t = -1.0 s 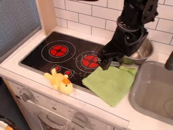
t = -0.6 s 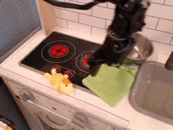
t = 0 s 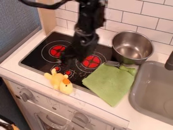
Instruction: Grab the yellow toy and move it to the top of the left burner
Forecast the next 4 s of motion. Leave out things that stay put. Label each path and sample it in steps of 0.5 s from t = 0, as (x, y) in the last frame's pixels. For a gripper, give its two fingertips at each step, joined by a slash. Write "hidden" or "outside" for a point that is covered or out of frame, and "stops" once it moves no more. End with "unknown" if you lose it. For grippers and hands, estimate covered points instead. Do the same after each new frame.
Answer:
yellow plush duck: (60, 82) (60, 84) (62, 82) (60, 81) (56, 68) (56, 40) (60, 37) (65, 40) (70, 43)
black robot gripper: (59, 62)/(64, 68) (54, 79)/(60, 85) (56, 81)/(62, 87) (54, 79)/(62, 85) (48, 65)/(57, 71) (47, 36)/(56, 42) (50, 33)/(59, 39) (55, 38)/(63, 43) (60, 42)/(67, 47)

